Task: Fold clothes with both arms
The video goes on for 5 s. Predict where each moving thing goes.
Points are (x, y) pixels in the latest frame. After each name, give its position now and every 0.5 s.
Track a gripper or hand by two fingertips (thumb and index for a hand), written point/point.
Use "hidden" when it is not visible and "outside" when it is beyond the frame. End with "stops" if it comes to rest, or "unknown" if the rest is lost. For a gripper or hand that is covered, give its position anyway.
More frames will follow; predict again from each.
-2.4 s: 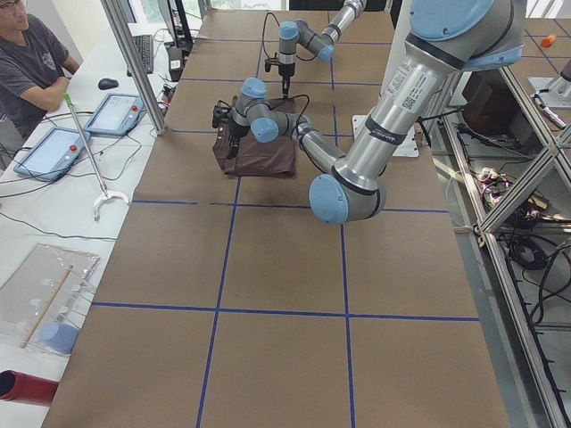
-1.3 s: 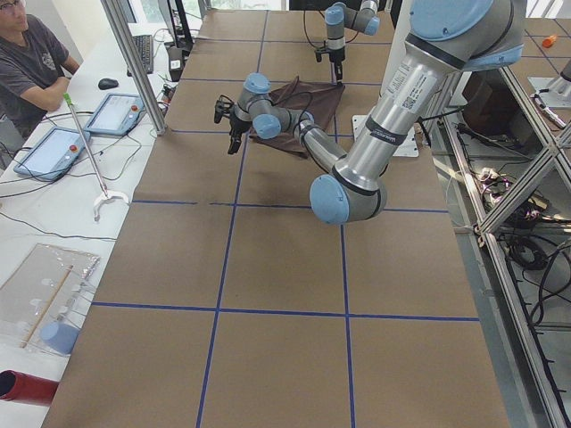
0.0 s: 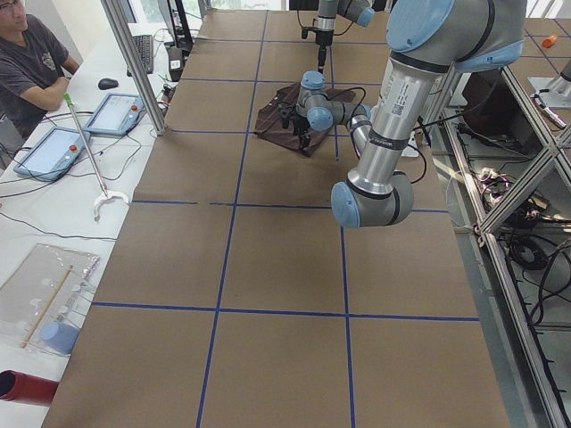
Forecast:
dark brown shirt: (300, 116) (300, 116) (300, 116) (299, 116) (294, 119) (282, 127) (270, 134) (265, 133) stops
robot's left gripper: (300, 149)/(296, 136) (308, 154)/(303, 143) (310, 156)/(307, 150) (311, 152)/(311, 151) (294, 153)/(294, 152) (254, 157)/(254, 156) (220, 156)/(220, 156) (211, 152)/(212, 151) (207, 150)/(210, 137) (222, 160)/(226, 144) (246, 157)/(252, 140)
robot's right gripper: (320, 76)/(321, 71) (319, 74)/(320, 69) (319, 75)/(320, 70) (319, 75)/(320, 70) (319, 75)/(319, 70) (317, 75)/(318, 70) (313, 79)/(314, 74) (311, 79)/(312, 74) (306, 80)/(307, 74) (296, 90)/(295, 80) (295, 106)/(293, 94)

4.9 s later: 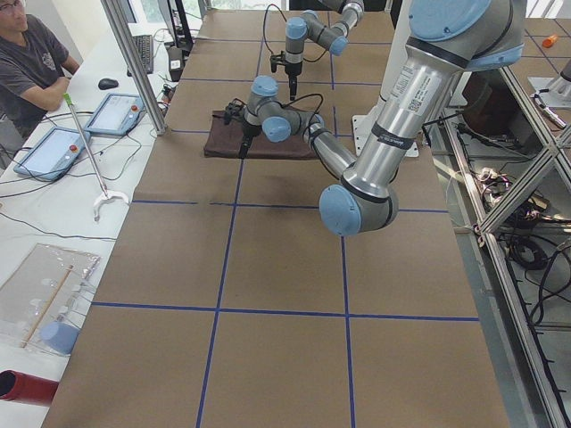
robot's left gripper: (241, 158)/(246, 142) (252, 154)/(258, 137) (253, 154)/(258, 137) (253, 154)/(258, 137) (253, 154)/(258, 137) stops
robot's right gripper: (293, 101)/(292, 89) (301, 116)/(299, 103) (305, 117)/(303, 104) (306, 118)/(303, 104) (306, 118)/(303, 105) (306, 117)/(304, 104) (305, 115)/(302, 101) (303, 109)/(301, 95) (301, 100)/(298, 86) (299, 112)/(296, 98) (306, 118)/(303, 104)

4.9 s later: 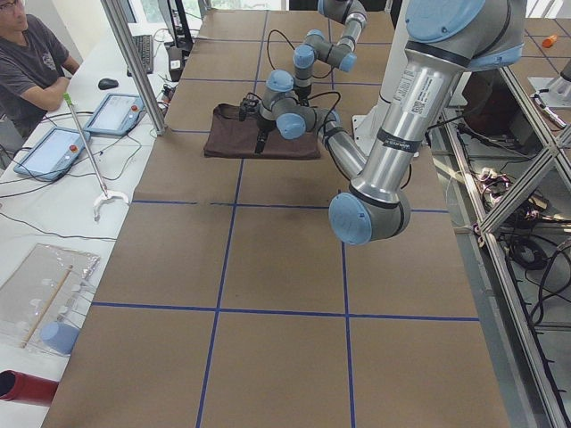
robot's left gripper: (257, 153)/(262, 135) (257, 153)/(262, 135) (257, 153)/(261, 135) (257, 153)/(261, 136) (257, 152)/(262, 135) (264, 151)/(266, 133) (298, 160)/(292, 143) (326, 160)/(317, 146) (326, 158)/(318, 145) (322, 157)/(314, 145) (320, 158)/(313, 146)
robot's right gripper: (306, 117)/(302, 103) (306, 117)/(302, 103) (305, 115)/(302, 101) (301, 109)/(298, 95) (294, 96)/(292, 83) (287, 97)/(285, 86) (290, 91)/(288, 82) stops

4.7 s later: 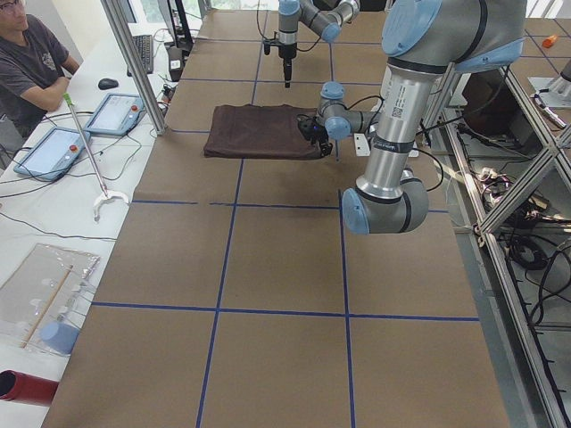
robot's left gripper: (321, 158)/(313, 145) (319, 158)/(312, 146) (318, 158)/(313, 149) (316, 155)/(314, 153) (314, 152)/(313, 152) (312, 149)/(312, 149) stops
robot's right gripper: (288, 88)/(287, 79) (288, 88)/(287, 79) (288, 88)/(287, 79) (288, 88)/(287, 79) (289, 87)/(289, 78) (293, 91)/(299, 83) (306, 106)/(314, 98) (309, 116)/(318, 107) stops

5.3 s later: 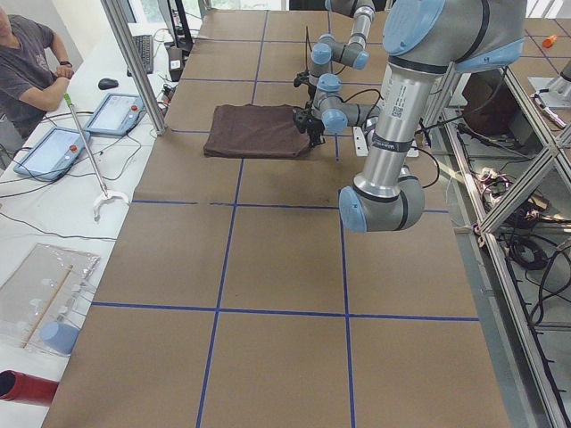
dark brown shirt: (260, 132) (261, 132) (261, 132) (265, 132) (272, 133) (280, 134) (278, 134) (273, 134) (268, 134) (263, 134) (258, 133)
human hand with wristwatch: (56, 74)/(60, 78) (49, 51)/(50, 50) (43, 28)/(40, 22) (39, 15)/(34, 7) (39, 14)/(33, 6) (38, 13)/(32, 5) stops
robot's left gripper: (311, 147)/(311, 147) (311, 147)/(311, 147) (311, 147)/(311, 147) (311, 146)/(310, 146) (314, 142)/(314, 141) (334, 136)/(334, 136) (334, 129)/(334, 129) (303, 127)/(303, 127) (277, 133)/(277, 133) (254, 140)/(253, 139) (214, 160)/(213, 149)
robot's right gripper: (310, 120)/(317, 111) (310, 119)/(315, 113) (310, 119)/(313, 116) (309, 117)/(310, 117) (312, 112)/(312, 112) (324, 107)/(324, 107) (313, 104)/(313, 104) (287, 103)/(288, 103) (270, 108)/(270, 108) (252, 114)/(253, 113) (222, 109)/(229, 105)

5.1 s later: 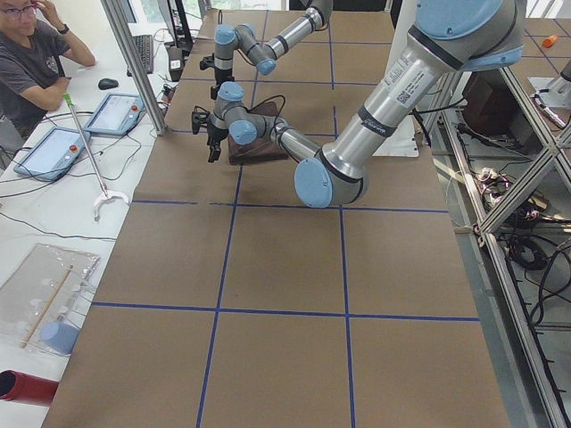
robot's left gripper: (211, 161)/(210, 147) (213, 167)/(215, 149) (210, 205)/(220, 185) (206, 267)/(226, 248) (212, 291)/(233, 270) (233, 303)/(248, 276) (231, 306)/(247, 277) (230, 306)/(246, 277) (230, 303)/(247, 274) (232, 304)/(246, 274) (234, 301)/(240, 270)
robot's right gripper: (219, 106)/(227, 100) (214, 82)/(222, 73) (236, 47)/(239, 38) (266, 21)/(266, 15) (276, 18)/(276, 12) (279, 18)/(279, 12) (280, 16)/(281, 10) (281, 8)/(282, 2) stops

